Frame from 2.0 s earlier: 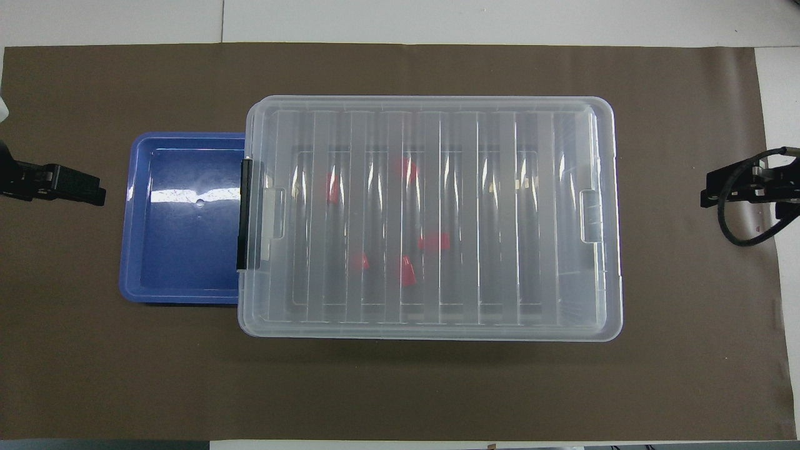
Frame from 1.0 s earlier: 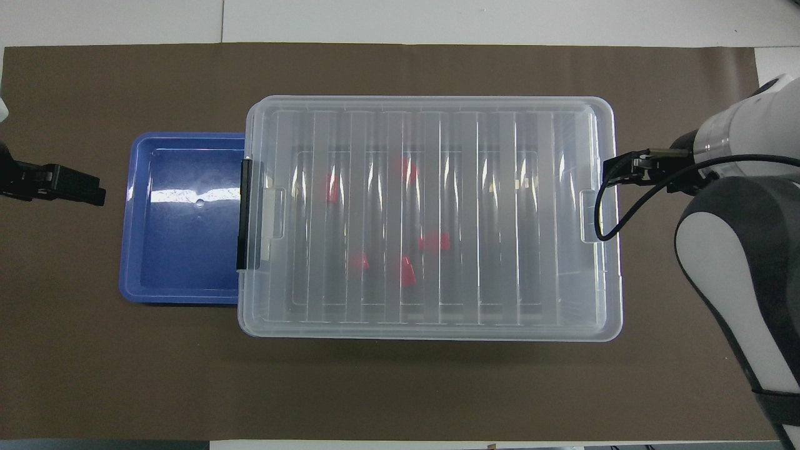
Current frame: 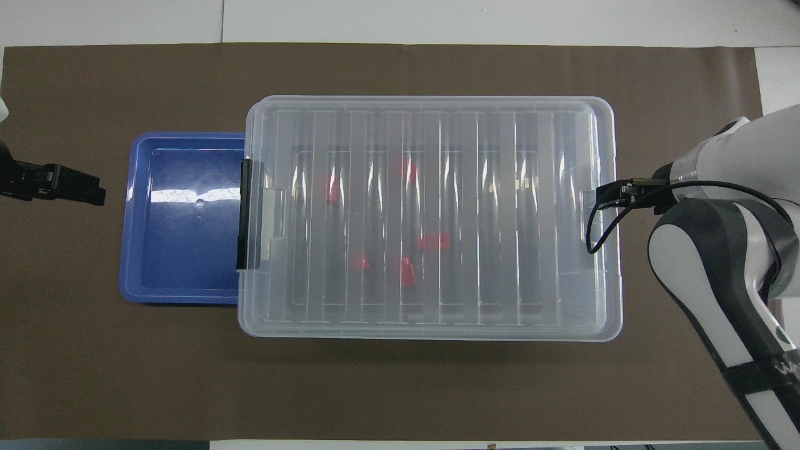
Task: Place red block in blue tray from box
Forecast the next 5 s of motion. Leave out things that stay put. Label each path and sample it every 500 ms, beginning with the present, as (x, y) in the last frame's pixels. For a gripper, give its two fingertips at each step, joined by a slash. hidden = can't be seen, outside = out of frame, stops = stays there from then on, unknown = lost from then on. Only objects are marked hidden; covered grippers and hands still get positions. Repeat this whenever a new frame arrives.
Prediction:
clear plastic box lid: (432, 217) (454, 217) (489, 218) (530, 219) (554, 219) (571, 219) stops
robot's left gripper: (92, 194)/(23, 191) (92, 194)/(23, 191) (92, 194)/(23, 191) (92, 194)/(23, 191) (98, 193)/(30, 189) (204, 190)/(139, 179) (297, 203)/(241, 197) (330, 194)/(279, 192) (340, 193)/(293, 191) (349, 189)/(307, 188) (348, 188)/(309, 188)
robot's right gripper: (654, 206)/(602, 202) (669, 207)/(617, 204) (712, 206)/(660, 206) (754, 207)/(702, 210) (783, 209)/(730, 213) (798, 212)/(745, 217) outside/(754, 220) outside/(753, 208) outside/(766, 196) outside/(754, 201) outside/(749, 201)

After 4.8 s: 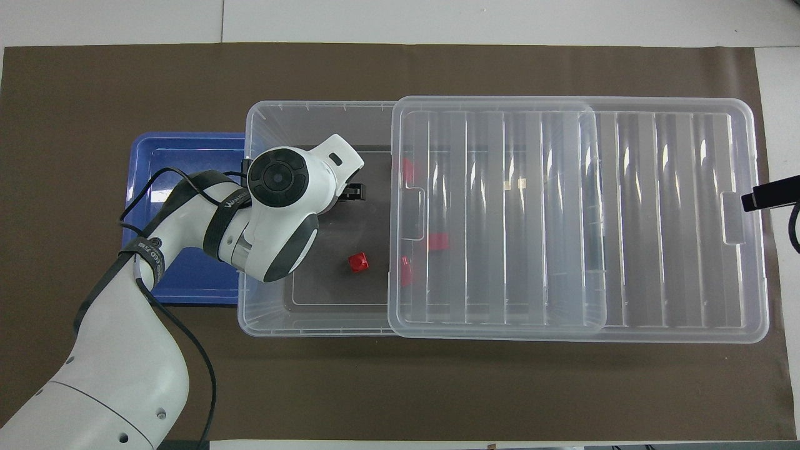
clear plastic box lid: (576, 219) (576, 219) (576, 219) (576, 219) (576, 219) (576, 219) (547, 216) (490, 215) (456, 216) (437, 216) (434, 217)
red block: hidden hidden (334, 189) (308, 185) (233, 181) (183, 174) (182, 194) (188, 200) stops
robot's left gripper: (349, 189)/(309, 188) (344, 188)/(314, 187) (338, 186)/(322, 186) (312, 179)/(292, 180) (241, 182)/(219, 184) (184, 174)/(165, 174) (185, 195)/(168, 194) (189, 200)/(172, 199) (198, 198)/(156, 196) (169, 187)/(116, 183) (120, 190)/(55, 186)
robot's right gripper: outside/(750, 201) outside/(749, 200) outside/(751, 196) outside outside (769, 208)/(768, 208) (726, 199)/(726, 199) (672, 196)/(671, 196) (633, 198)/(632, 198) (621, 200)/(621, 199) (620, 200)/(620, 200)

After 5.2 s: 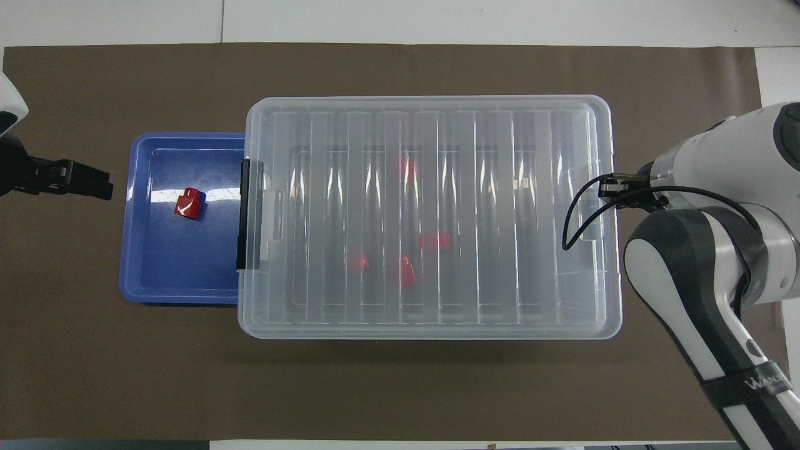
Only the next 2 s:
robot's right gripper: (616, 200)/(615, 200) (678, 200)/(657, 198) (771, 201)/(702, 195) stops

